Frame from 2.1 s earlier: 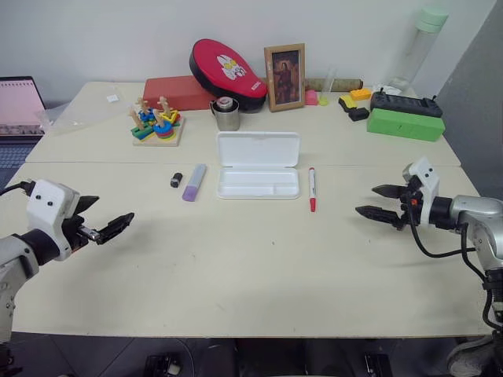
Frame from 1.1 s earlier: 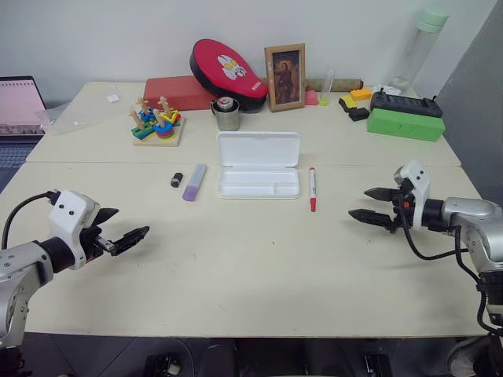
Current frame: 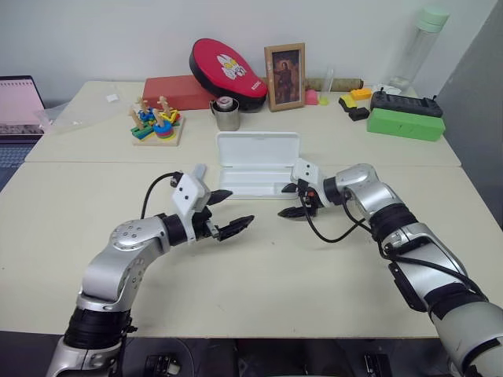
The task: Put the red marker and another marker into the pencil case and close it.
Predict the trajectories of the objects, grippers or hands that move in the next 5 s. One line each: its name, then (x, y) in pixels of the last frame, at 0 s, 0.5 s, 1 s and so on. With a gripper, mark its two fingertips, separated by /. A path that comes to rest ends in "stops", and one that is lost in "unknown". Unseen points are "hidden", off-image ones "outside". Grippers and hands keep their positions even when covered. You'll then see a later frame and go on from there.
white pencil case: (259, 166) (260, 167) (256, 167) (257, 167) (257, 167) (249, 187) (242, 206) (238, 215) stops
red and white marker: (312, 189) (312, 189) (312, 189) (312, 189) (312, 189) (312, 189) (312, 189) (312, 189) (312, 189) (314, 189) (323, 185)
left gripper: (233, 192)/(255, 217) (237, 189)/(258, 213) (220, 204)/(241, 227) (212, 203)/(235, 226) (217, 196)/(239, 220) (211, 202)/(234, 227) (205, 209)/(228, 234) (211, 206)/(235, 231) (244, 199)/(266, 228) (275, 187)/(297, 218) (279, 176)/(302, 205)
right gripper: (281, 191)/(277, 214) (273, 197)/(273, 203) (269, 203)/(268, 208) (266, 183)/(265, 199) (275, 197)/(273, 213) (271, 216)/(271, 228) (268, 236)/(268, 244) (273, 231)/(272, 243) (315, 182)/(300, 204) (325, 189)/(308, 195) (327, 192)/(319, 196)

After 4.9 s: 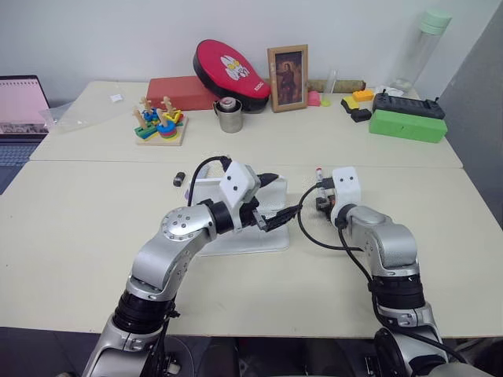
white pencil case: (238, 215) (238, 215) (238, 215) (238, 215) (238, 215) (238, 215) (242, 215) (246, 214) stops
red and white marker: (322, 189) (324, 167) (224, 159) (222, 221) (231, 225) (231, 225) (233, 224) (237, 223) stops
purple highlighter marker: (194, 182) (194, 182) (194, 182) (194, 182) (194, 182) (194, 182) (195, 182) (195, 182) (196, 182) (211, 200) (226, 219)
left gripper: (279, 176)/(303, 206) (277, 174)/(301, 204) (186, 207)/(215, 232) (153, 225)/(186, 244) (156, 216)/(189, 235) (134, 195)/(169, 202) (163, 198)/(190, 206) (175, 195)/(198, 201) (187, 192)/(204, 197) (199, 204)/(211, 214) (211, 216)/(217, 230)
right gripper: (326, 196)/(318, 200) (331, 177)/(323, 180) (247, 167)/(241, 177) (237, 216)/(237, 225) (240, 210)/(242, 232) (232, 130)/(222, 174) (236, 113)/(222, 156) (239, 111)/(223, 154) (241, 110)/(225, 152) (259, 136)/(248, 178) (277, 162)/(270, 204)

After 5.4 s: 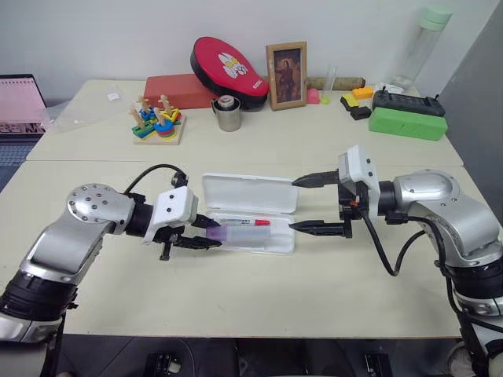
purple highlighter marker: (238, 233) (233, 235) (231, 237) stops
small black eraser: (176, 180) (176, 180) (176, 180) (176, 180) (176, 180) (176, 180) (176, 180) (174, 177) (171, 174) (238, 166) (271, 216)
left gripper: (220, 225)/(222, 243) (218, 226)/(217, 242) (216, 227)/(214, 243) (220, 218)/(216, 250) (163, 133)/(191, 152) (154, 167)/(185, 173) (166, 183)/(187, 187) (167, 181)/(181, 184) (165, 177)/(173, 180) (227, 164)/(232, 172) (262, 211)/(263, 219)
right gripper: (292, 183)/(288, 225) (290, 186)/(287, 229) (290, 187)/(286, 230) (290, 187)/(286, 230) (281, 127)/(268, 169) (266, 106)/(246, 144) (264, 104)/(243, 141) (265, 104)/(245, 141) (266, 104)/(246, 141) (317, 126)/(304, 169) (318, 173)/(306, 215)

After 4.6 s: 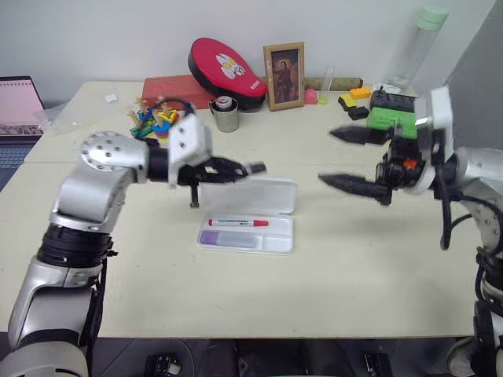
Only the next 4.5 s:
white pencil case: (248, 214) (248, 214) (248, 214) (248, 214) (248, 214) (248, 214) (245, 222) (244, 231) stops
small black eraser: (255, 168) (274, 228) (277, 236) (274, 240) (274, 240) (274, 240) hidden hidden hidden hidden
left gripper: (243, 165)/(248, 174) (266, 222)/(266, 231) (270, 229)/(270, 238) (275, 231)/(272, 249) (281, 187)/(288, 223) (182, 159)/(213, 183) (187, 173)/(215, 198) (193, 187)/(219, 214) (154, 182)/(186, 199) (131, 179)/(167, 191)
right gripper: (329, 132)/(317, 176) (315, 184)/(303, 225) (312, 193)/(299, 234) (311, 195)/(299, 235) (306, 157)/(290, 199) (270, 142)/(261, 153) (263, 189)/(257, 196) (256, 229)/(255, 234) (296, 192)/(288, 205) (320, 170)/(307, 188)

